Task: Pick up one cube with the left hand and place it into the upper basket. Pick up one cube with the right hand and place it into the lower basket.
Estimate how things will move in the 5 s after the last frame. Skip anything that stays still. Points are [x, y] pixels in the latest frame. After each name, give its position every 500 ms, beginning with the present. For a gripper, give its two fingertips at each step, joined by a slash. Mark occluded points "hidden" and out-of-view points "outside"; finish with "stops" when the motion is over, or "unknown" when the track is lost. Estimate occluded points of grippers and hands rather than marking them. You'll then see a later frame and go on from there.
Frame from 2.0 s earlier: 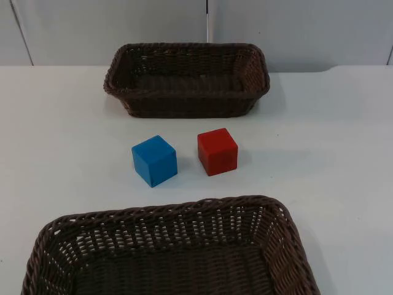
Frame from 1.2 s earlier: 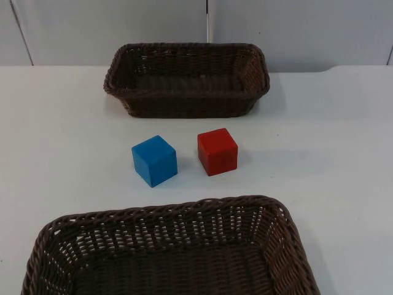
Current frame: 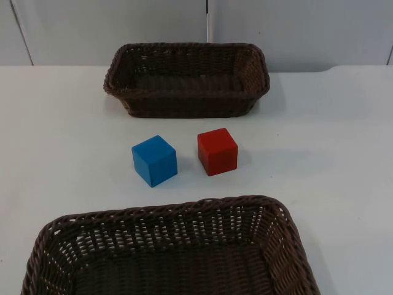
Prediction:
blue cube: [155, 161] [155, 161] [155, 161] [155, 161] [155, 161] [155, 161] [155, 161] [152, 160] [150, 159] [147, 125] [145, 70]
robot's left gripper: outside outside outside outside [107, 64]/[159, 85] [130, 105]/[173, 126] [137, 130]/[176, 153] [136, 149]/[172, 174] [140, 147]/[168, 167] [144, 146]/[164, 160] [138, 46]/[163, 58]

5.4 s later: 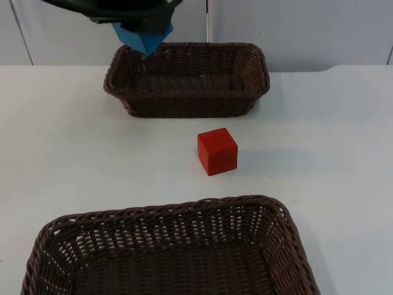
blue cube: [142, 26] [143, 26] [142, 21] [155, 33] [167, 45] [179, 58] [181, 67] [183, 75] stops
robot's left gripper: [134, 12]/[162, 23] [135, 13]/[163, 23] [134, 8]/[162, 18] [154, 20]/[179, 30] [183, 28]/[206, 36] [174, 46]/[195, 50] [169, 60]/[190, 64] [165, 59]/[194, 66] [170, 5]/[202, 11] outside outside

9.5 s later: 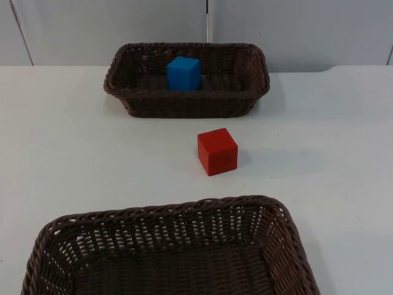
red cube: [217, 152] [217, 152] [217, 152] [217, 152] [217, 152] [217, 152] [217, 152] [217, 152] [218, 149] [218, 141] [227, 109]
robot's right gripper: outside outside outside outside outside [321, 102]/[378, 96] [228, 133]/[280, 115] [201, 126]/[253, 114] [199, 161]/[246, 147] [205, 158]/[237, 149] [213, 110]/[240, 104]

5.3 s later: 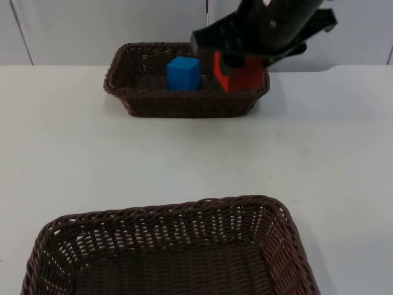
red cube: [239, 66] [231, 61] [189, 93] [160, 124] [175, 179] [179, 211] [175, 214] [166, 242] [161, 269] [165, 277] [172, 280]
robot's right gripper: [227, 68]/[258, 63] [227, 61]/[258, 55] [180, 97]/[212, 83] [147, 128]/[181, 106] [194, 180]/[225, 152] [191, 235]/[212, 196] [189, 233]/[208, 192] [180, 268]/[195, 228] [170, 286]/[185, 248] outside/[191, 268] outside/[195, 259]

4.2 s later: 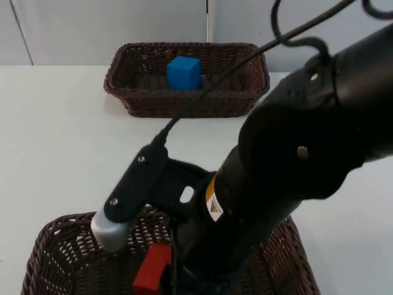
red cube: [161, 275] [168, 278] [175, 281] [179, 283] stops
robot's right gripper: outside/[188, 260] outside/[191, 267] outside/[199, 260] [156, 243]/[186, 182] [173, 194]/[208, 131] [256, 168]/[289, 96] outside outside outside outside outside

